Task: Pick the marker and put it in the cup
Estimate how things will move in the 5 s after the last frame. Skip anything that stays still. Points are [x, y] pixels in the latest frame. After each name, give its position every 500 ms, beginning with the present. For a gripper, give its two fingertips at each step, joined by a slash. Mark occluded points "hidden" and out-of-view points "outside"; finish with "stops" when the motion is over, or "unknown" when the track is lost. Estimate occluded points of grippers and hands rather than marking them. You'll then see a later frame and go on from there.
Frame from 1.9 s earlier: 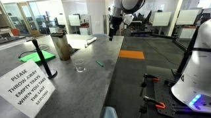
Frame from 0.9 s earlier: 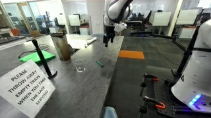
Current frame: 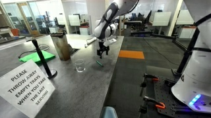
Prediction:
green marker: [100, 64] [100, 64] [100, 64] [100, 64] [99, 63] [97, 62] [90, 59] [85, 62] [80, 65] stops
gripper: [107, 55]/[101, 58] [106, 58]/[100, 62] [104, 60]/[99, 64] [103, 62]/[99, 65] [100, 63]/[99, 63] [99, 62]/[98, 62] [90, 58]/[89, 58] [80, 54]/[79, 54] [78, 55]/[76, 56] [88, 48]/[82, 50] [93, 51]/[84, 53]

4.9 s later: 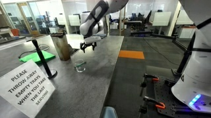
green marker: [80, 65] [80, 65] [80, 65] [80, 65] [80, 65] [80, 65] [80, 65] [82, 63] [80, 57] [78, 53] [75, 52]
gripper: [93, 50]/[85, 52] [93, 55]/[84, 56] [92, 58]/[83, 57] [89, 60]/[81, 59] [88, 62]/[81, 61] [88, 63]/[82, 62] [86, 63]/[83, 63] [84, 61]/[83, 61] [83, 55]/[82, 54] [79, 50]/[78, 50] [75, 48]/[74, 48]

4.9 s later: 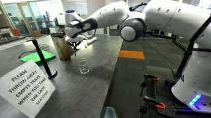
green marker: [75, 52] [72, 50] [70, 47] [71, 48] [78, 51] [86, 54] [88, 54] [83, 55] [82, 56] [82, 59] [81, 63]
gripper: [75, 48]/[74, 48] [71, 47]/[70, 47] [70, 43]/[68, 43] [69, 45]/[68, 45] [74, 46]/[73, 47] [86, 50]/[85, 50] [86, 49]/[84, 50] [82, 49]/[81, 50] [80, 52]/[79, 52] [79, 55]/[78, 55] [80, 55]/[77, 56]

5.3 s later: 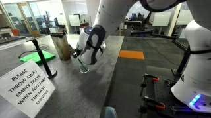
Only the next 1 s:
gripper: [81, 54]/[76, 57] [86, 49]/[77, 53] [93, 47]/[86, 52]

